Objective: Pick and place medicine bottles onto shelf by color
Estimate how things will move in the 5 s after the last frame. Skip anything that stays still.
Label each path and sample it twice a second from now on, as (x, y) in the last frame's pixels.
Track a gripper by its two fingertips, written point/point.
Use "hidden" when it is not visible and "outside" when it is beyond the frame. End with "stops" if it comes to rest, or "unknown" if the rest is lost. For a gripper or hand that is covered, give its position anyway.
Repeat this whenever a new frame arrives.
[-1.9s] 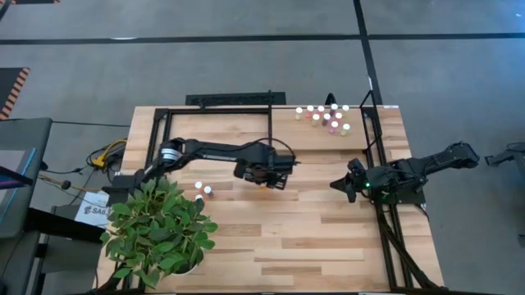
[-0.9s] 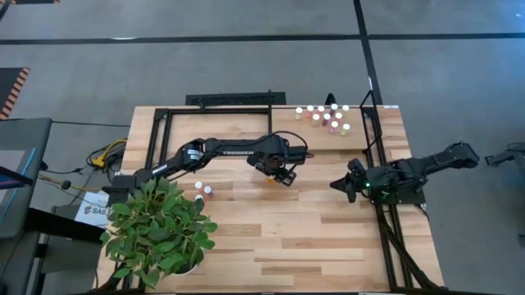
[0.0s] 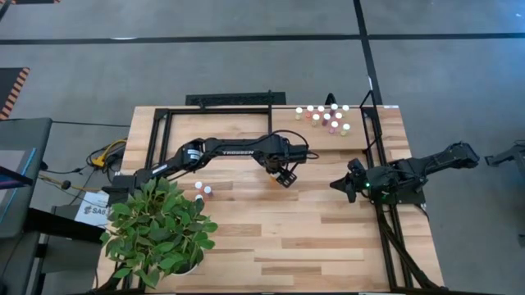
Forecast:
robot's left gripper: (269, 167)/(280, 177) (272, 167)/(282, 177) (272, 168)/(279, 175) (278, 159)/(284, 168) (286, 156)/(289, 166) (287, 143)/(288, 153) (286, 161)/(291, 170) (261, 168)/(269, 174) (263, 165)/(271, 170) (259, 163)/(272, 170) (251, 154)/(268, 164)

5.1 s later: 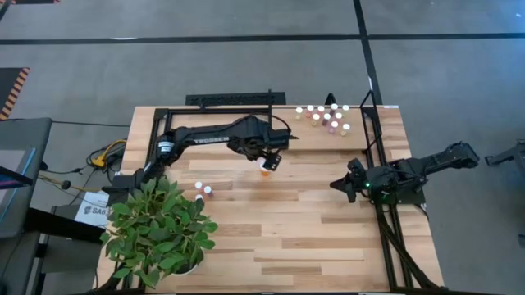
robot's left gripper: (246, 152)/(264, 161) (220, 163)/(239, 169) (193, 184)/(212, 179) (193, 193)/(210, 183) (198, 190)/(208, 185) (201, 187)/(207, 185) (213, 179)/(218, 178) (230, 173)/(234, 173) (246, 172)/(251, 173) (250, 177)/(255, 178) (253, 177)/(257, 179)

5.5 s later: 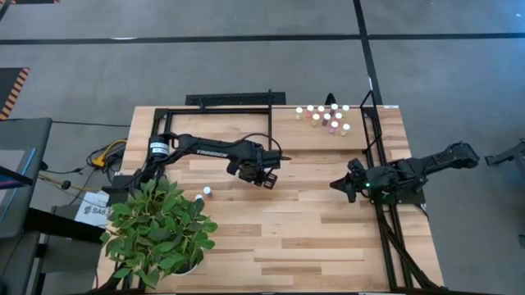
robot's left gripper: (253, 181)/(257, 182) (252, 181)/(257, 183) (246, 174)/(257, 180) (223, 170)/(233, 175) (204, 185)/(215, 188) (206, 193)/(217, 196) (209, 192)/(214, 193) (219, 196)/(223, 197) (228, 198)/(232, 199) (242, 209)/(246, 210) (256, 212)/(260, 214)

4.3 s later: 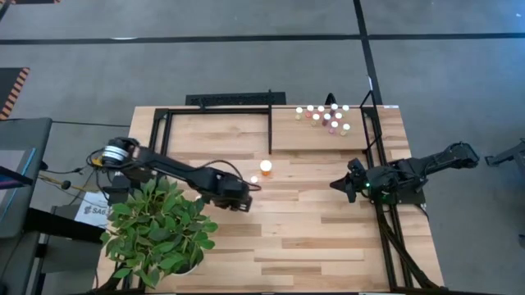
robot's left gripper: (234, 205)/(238, 206) (254, 212)/(258, 213) (257, 205)/(261, 207) (253, 200)/(257, 202) (253, 196)/(258, 198) (252, 195)/(259, 199) (242, 196)/(255, 204) (221, 183)/(234, 192) (195, 193)/(210, 197) (195, 199)/(210, 201) (201, 199)/(206, 199)

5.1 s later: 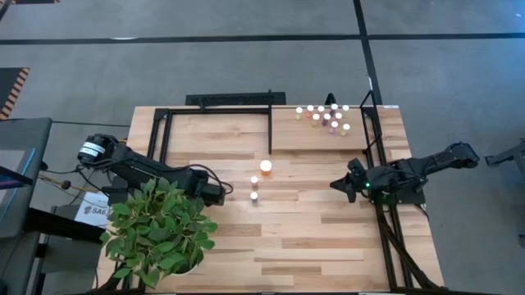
robot's left gripper: (205, 199)/(208, 199) (214, 196)/(217, 196) (227, 194)/(231, 194) (241, 193)/(245, 194) (243, 190)/(247, 192) (241, 189)/(246, 192) (237, 183)/(248, 190) (209, 156)/(221, 163) (195, 164)/(205, 168) (200, 168)/(207, 171) (202, 169)/(209, 171)

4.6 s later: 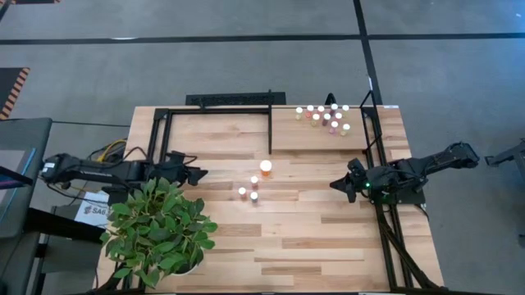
robot's right gripper: (329, 186)/(329, 184) (329, 186)/(329, 184) (329, 186)/(329, 184) (329, 186)/(329, 184) (327, 179)/(328, 178) (326, 169)/(326, 169) (324, 163)/(324, 162) (307, 156)/(308, 156) (294, 163)/(296, 165) (281, 164)/(284, 165) (276, 158)/(278, 159)

